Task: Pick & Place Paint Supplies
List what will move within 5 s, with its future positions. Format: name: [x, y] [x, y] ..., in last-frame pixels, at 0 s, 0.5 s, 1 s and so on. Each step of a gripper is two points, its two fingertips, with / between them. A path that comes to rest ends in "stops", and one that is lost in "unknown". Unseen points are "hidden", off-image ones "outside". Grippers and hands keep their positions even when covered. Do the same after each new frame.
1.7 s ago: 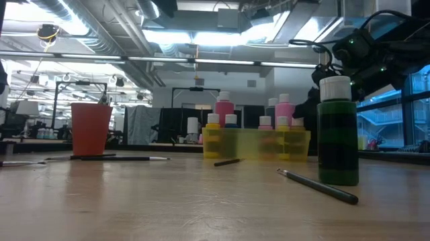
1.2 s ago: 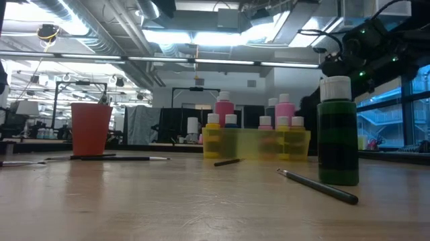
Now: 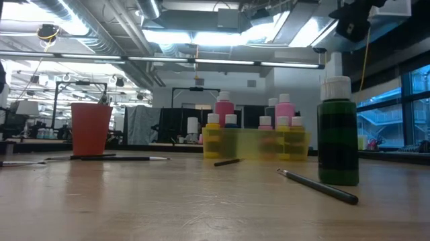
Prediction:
robot's left gripper: [160, 5]/outside [151, 22]/[145, 8] [166, 87]/[165, 80] [171, 137]/[175, 135] [163, 162]/[166, 162] [165, 162]/[170, 165] [164, 166]/[168, 169] [164, 166]/[168, 169] [161, 167]/[164, 169] [160, 167]/[161, 169] [160, 168]/[160, 168]
robot's right gripper: outside/[329, 16] outside outside outside outside outside outside outside outside outside outside

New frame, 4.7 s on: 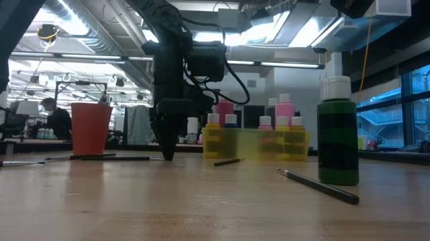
black paintbrush: [126, 159] [127, 148] [128, 138] [139, 97] [155, 42] [141, 37] [105, 44] [100, 63] [94, 80] [91, 90] [93, 125]
robot's left gripper: [160, 168]/[160, 168] [160, 168]/[160, 168] [167, 151]/[167, 151] [185, 94]/[185, 94] [187, 4]/[187, 4] [150, 9]/[150, 9] [114, 17]/[114, 17] [104, 38]/[104, 38] [99, 55]/[99, 55] [97, 62]/[98, 61] [96, 51]/[102, 47]

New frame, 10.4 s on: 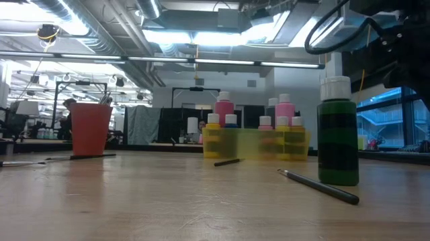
blue striped paint bottle: hidden [428, 114] [368, 104] [309, 95] [260, 91] [251, 106] [253, 112] [247, 117] [245, 131] [247, 137] [247, 138]
robot's right gripper: outside outside [359, 20]/[354, 28] [283, 48]/[283, 51] [262, 79]/[261, 81] [255, 94]/[254, 95] [256, 100]/[256, 100] [251, 106]/[251, 106] [248, 121]/[248, 121] [251, 128]/[251, 128] [253, 129]/[252, 129]

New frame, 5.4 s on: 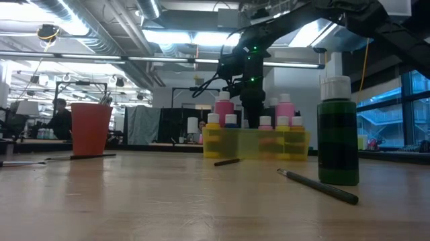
robot's left gripper: outside outside outside outside [47, 82]/[29, 64] [3, 137]/outside [43, 166]/[45, 168] [28, 170]/[23, 174] [25, 170]/[19, 174] [28, 177]/[24, 183] [35, 176]/[33, 180]
robot's right gripper: [252, 129]/[252, 129] [253, 126]/[253, 125] [256, 100]/[256, 99] [277, 38]/[276, 49] outside/[289, 2] outside outside outside stops

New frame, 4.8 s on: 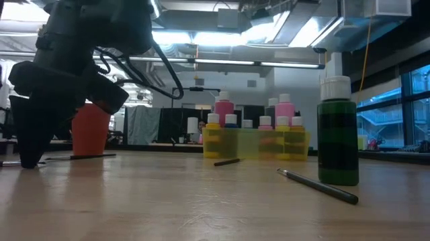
black paintbrush: [5, 163] [9, 163] [13, 163] [92, 99] [114, 38] [105, 52] [96, 74] [93, 95] [94, 119] [95, 124] [95, 124]
robot's left gripper: [35, 176]/[32, 181] [39, 177]/[37, 179] [42, 175]/[42, 175] [120, 112]/[120, 112] [145, 6]/[145, 6] [115, 27]/[115, 27] [100, 46]/[100, 46] [99, 55]/[100, 55] [98, 52]/[104, 48] [111, 16]/[116, 11] [111, 16]/[116, 10]

